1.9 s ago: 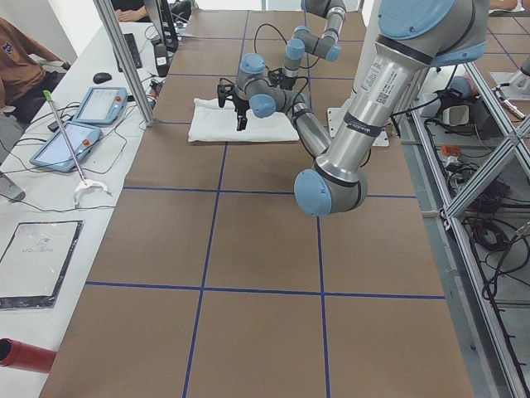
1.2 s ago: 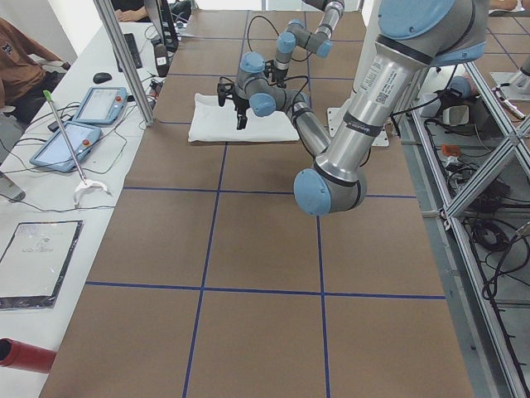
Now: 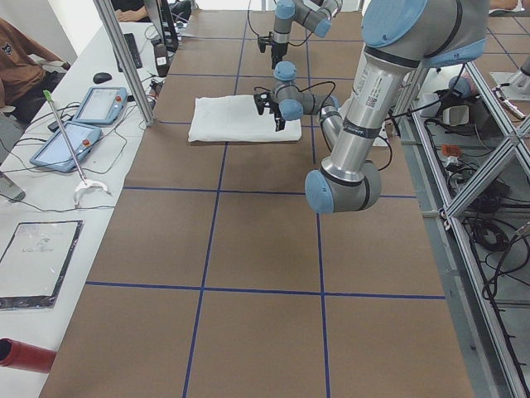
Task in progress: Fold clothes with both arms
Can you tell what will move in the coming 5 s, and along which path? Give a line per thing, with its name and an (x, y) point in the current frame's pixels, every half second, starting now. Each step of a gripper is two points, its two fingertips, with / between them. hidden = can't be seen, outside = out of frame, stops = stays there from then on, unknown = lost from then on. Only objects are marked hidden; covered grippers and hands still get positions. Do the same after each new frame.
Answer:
robot's left gripper: (279, 131)/(273, 115) (295, 137)/(288, 122) (301, 141)/(294, 127) (300, 141)/(295, 130) (295, 142)/(290, 131) (295, 142)/(290, 132) (296, 141)/(291, 131) (296, 141)/(292, 132) (296, 139)/(293, 135) (295, 135)/(295, 134) (295, 131)/(295, 130)
robot's right gripper: (278, 80)/(274, 70) (279, 78)/(276, 68) (279, 78)/(276, 68) (279, 78)/(276, 68) (279, 79)/(276, 69) (279, 79)/(276, 69) (279, 79)/(276, 69) (279, 79)/(276, 69) (279, 79)/(276, 69) (280, 81)/(278, 71) (290, 93)/(292, 83)

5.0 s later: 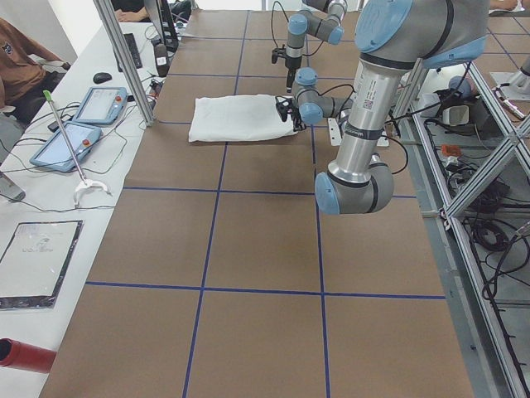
white cloth: (243, 119) (243, 118) (243, 118) (243, 118) (243, 118) (243, 118) (243, 117) (245, 117) (247, 117) (254, 118) (268, 120)
robot's left gripper: (295, 131)/(295, 130) (294, 130)/(293, 129) (293, 127)/(293, 126) (293, 127)/(293, 126) (294, 126)/(293, 126) (294, 126)/(293, 126) (293, 127)/(293, 126) (294, 127)/(293, 126) (294, 125)/(293, 125) (305, 118)/(305, 117) (327, 114)/(326, 114)
robot's right gripper: (290, 94)/(293, 83) (290, 102)/(298, 92) (287, 109)/(297, 101) (289, 106)/(299, 98) (293, 108)/(303, 99) (292, 108)/(302, 99) (293, 107)/(300, 101) (294, 105)/(295, 104) (293, 102)/(293, 102) (301, 97)/(302, 97) (323, 91)/(323, 91)

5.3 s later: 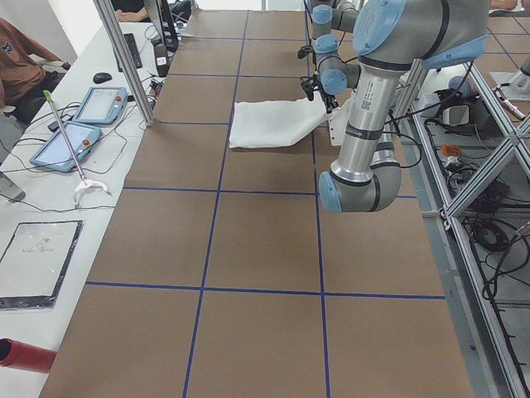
white cloth: (277, 121) (271, 122) (265, 123) (260, 124) (256, 124) (255, 125) stops
robot's left gripper: (329, 113)/(328, 112) (309, 108)/(308, 108) (282, 109)/(282, 109) (263, 111)/(263, 111) (252, 116)/(252, 115) (248, 121)/(248, 120) (244, 127)/(244, 127) (240, 130)/(240, 129) (239, 129)/(239, 129) (240, 132)/(236, 125) (234, 138)/(225, 122)
robot's right gripper: (321, 91)/(321, 91) (298, 86)/(298, 86) (279, 84)/(279, 84) (265, 85)/(265, 85) (254, 88)/(254, 87) (246, 96)/(246, 96) (243, 99)/(243, 99) (243, 99)/(243, 99) (243, 99)/(243, 99) (239, 101)/(246, 96) (242, 104)/(252, 97)

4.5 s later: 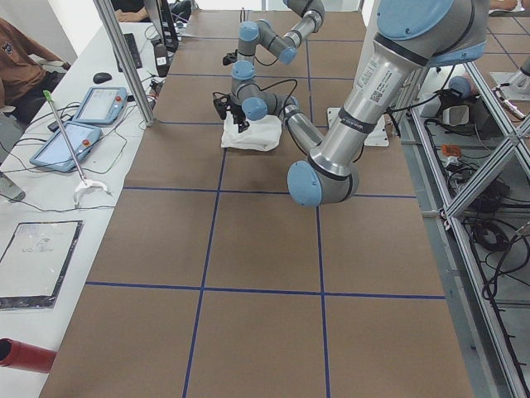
robot's left gripper: (240, 132)/(236, 125) (234, 138)/(226, 122) (221, 147)/(215, 130) (214, 148)/(208, 131) (214, 148)/(208, 131) (215, 147)/(209, 130) (219, 156)/(216, 138) (198, 196)/(204, 177) (189, 246)/(202, 223) (203, 277)/(214, 249) (212, 290)/(220, 261)
robot's right gripper: (239, 101)/(246, 96) (242, 104)/(252, 97) (255, 116)/(257, 106) (252, 125)/(250, 113) (238, 129)/(237, 116) (223, 121)/(223, 108) (216, 91)/(216, 80) (220, 50)/(217, 41) (233, 18)/(229, 11) (252, 10)/(248, 4) (259, 8)/(257, 2)

